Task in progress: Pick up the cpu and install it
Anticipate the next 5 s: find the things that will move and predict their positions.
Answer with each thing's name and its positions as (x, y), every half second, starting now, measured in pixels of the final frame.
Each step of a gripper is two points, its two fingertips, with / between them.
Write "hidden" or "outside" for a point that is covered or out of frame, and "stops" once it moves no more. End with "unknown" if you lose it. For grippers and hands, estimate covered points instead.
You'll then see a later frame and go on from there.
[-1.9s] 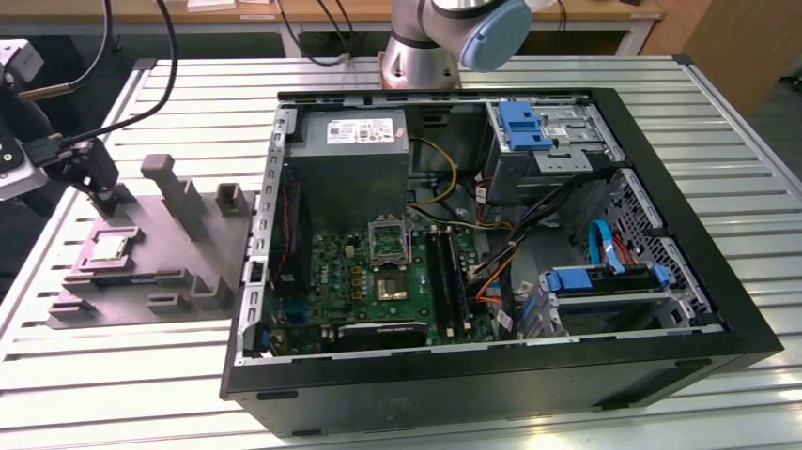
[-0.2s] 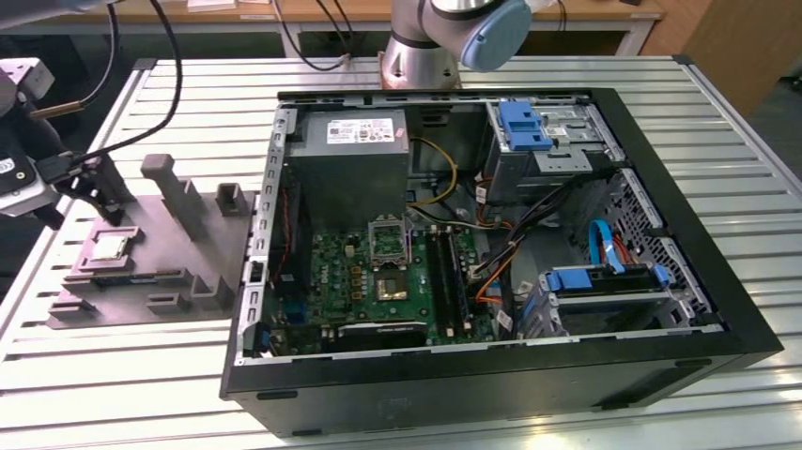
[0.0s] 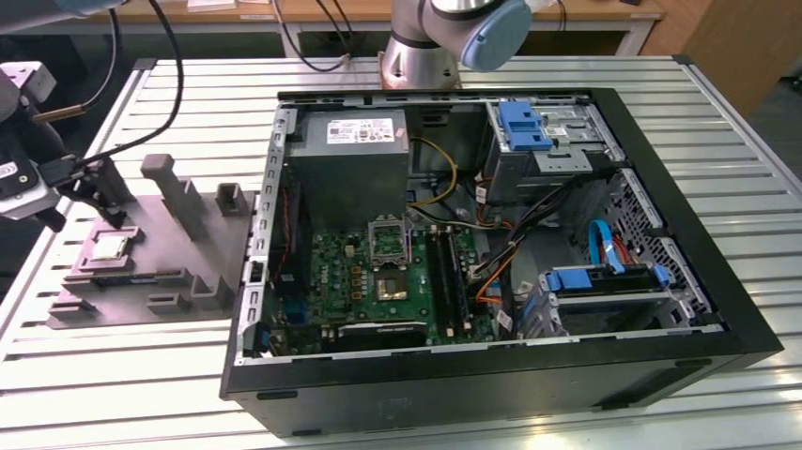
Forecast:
gripper: (123, 231)/(71, 235) (129, 235)/(77, 239) (132, 239)/(81, 243) (135, 242)/(85, 246) (136, 245)/(87, 249) (137, 246)/(87, 250) (137, 247)/(87, 251) (137, 248)/(87, 251) (135, 249)/(91, 252) stops

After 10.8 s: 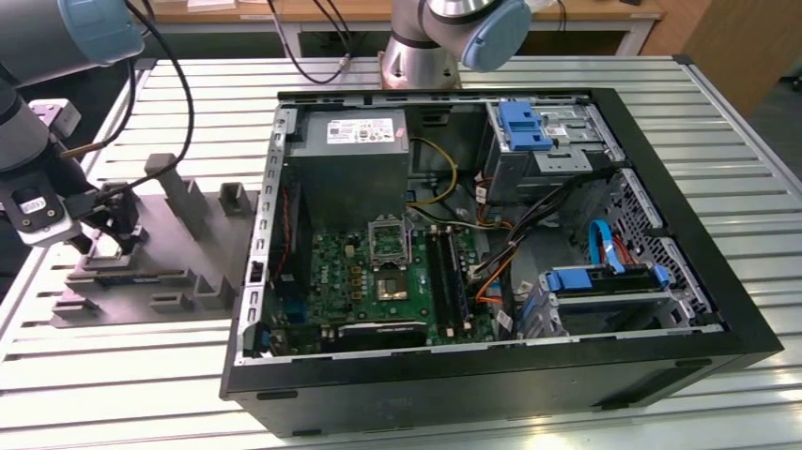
silver square CPU chip: (112, 246) (112, 246) (111, 246) (109, 246) (105, 244) (101, 240) (96, 236) (94, 234) (91, 231) (86, 226) (80, 221)
gripper: (135, 254)/(96, 256) (135, 253)/(96, 256) (135, 253)/(96, 256) (130, 255)/(102, 257) (128, 252)/(99, 254) (124, 248)/(95, 250) (119, 242)/(89, 244) (118, 242)/(88, 244) (117, 241)/(87, 243) (112, 235)/(82, 237) (107, 229)/(75, 231)

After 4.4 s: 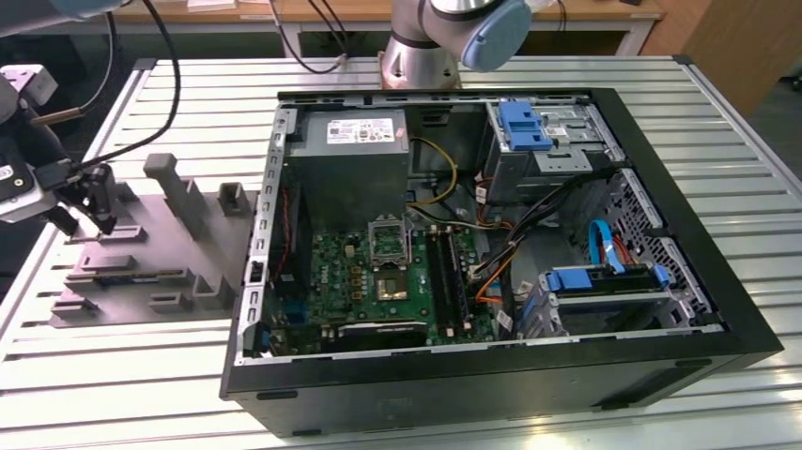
silver square CPU chip: (88, 228) (81, 222) (75, 216) (70, 211) (63, 205) (55, 198) (43, 187) (33, 175) (23, 162) (14, 150) (5, 137)
gripper: (113, 236)/(83, 239) (108, 230)/(77, 233) (103, 225)/(71, 228) (97, 219)/(64, 221) (93, 214)/(60, 216) (85, 206)/(52, 209) (77, 198)/(43, 200) (68, 186)/(32, 188) (56, 172)/(19, 175) (43, 159)/(5, 161) (31, 146)/outside

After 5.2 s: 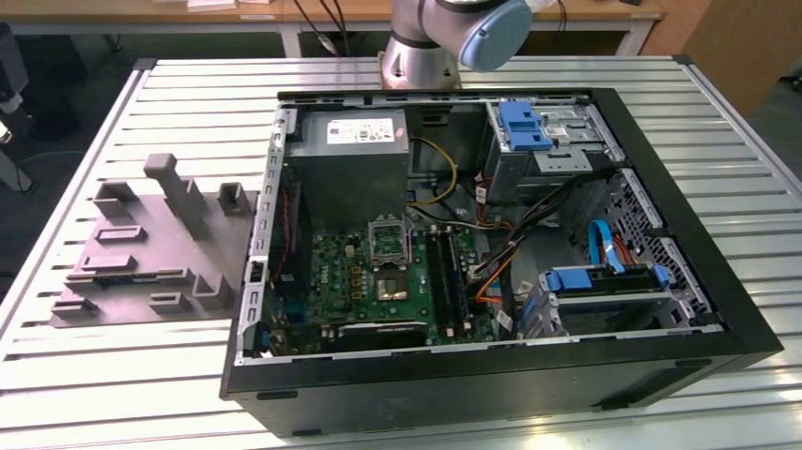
gripper: (27, 141)/outside (13, 126)/outside outside outside outside outside (6, 108)/outside (10, 108)/outside (12, 108)/outside (15, 108)/outside (21, 107)/outside

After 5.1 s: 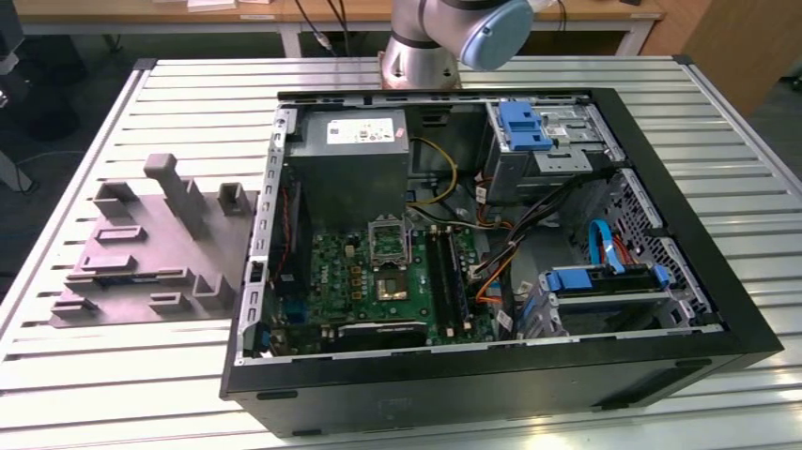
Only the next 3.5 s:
gripper: (22, 107)/outside (27, 107)/outside (29, 107)/outside (32, 107)/outside (35, 107)/outside (39, 107)/outside stops

